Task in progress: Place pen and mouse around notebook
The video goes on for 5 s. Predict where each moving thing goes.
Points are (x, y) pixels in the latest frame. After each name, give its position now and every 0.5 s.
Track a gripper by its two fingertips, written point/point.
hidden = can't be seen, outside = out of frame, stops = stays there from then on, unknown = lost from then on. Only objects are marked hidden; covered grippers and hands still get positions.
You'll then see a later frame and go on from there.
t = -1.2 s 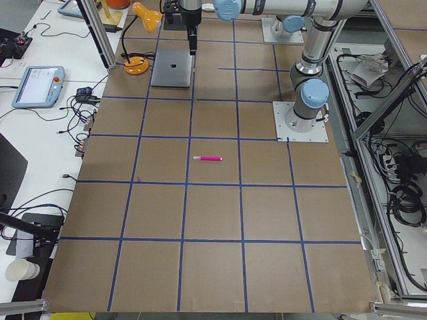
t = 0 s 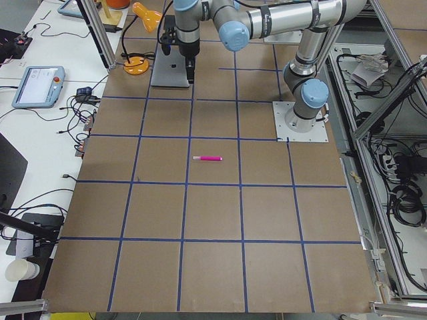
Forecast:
pink pen: (207, 158) (207, 158) (207, 158) (207, 155) (207, 153) (207, 148) (206, 121) (204, 93) (204, 68) (213, 66) (215, 67)
white computer mouse: hidden hidden (209, 7) (206, 5) (204, 3) (202, 1) (195, 8) (188, 16) (182, 22) stops
right gripper: (191, 84)/(191, 77) (196, 125)/(196, 117) (201, 162)/(202, 154) (202, 159)/(202, 153) (203, 157)/(203, 151) (203, 152)/(204, 148) (202, 124)/(204, 121) (201, 96)/(204, 95) (201, 70)/(205, 71) (211, 67)/(216, 69) (203, 61)/(215, 64)
left gripper: outside outside (208, 8)/(208, 3) (206, 7)/(206, 2) (204, 6)/(204, 1) (201, 5)/(201, 1) (194, 12)/(194, 7) (187, 19)/(187, 13) (180, 24)/(180, 18) (178, 18)/(178, 12) outside

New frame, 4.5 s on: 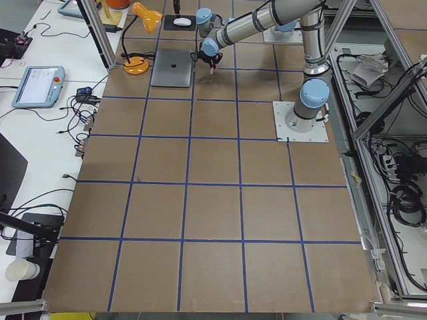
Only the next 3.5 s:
right gripper: (211, 67)/(216, 69) (203, 61)/(215, 64) (199, 56)/(212, 57) (200, 51)/(203, 48) (199, 49)/(198, 44) (197, 51)/(197, 45) stops

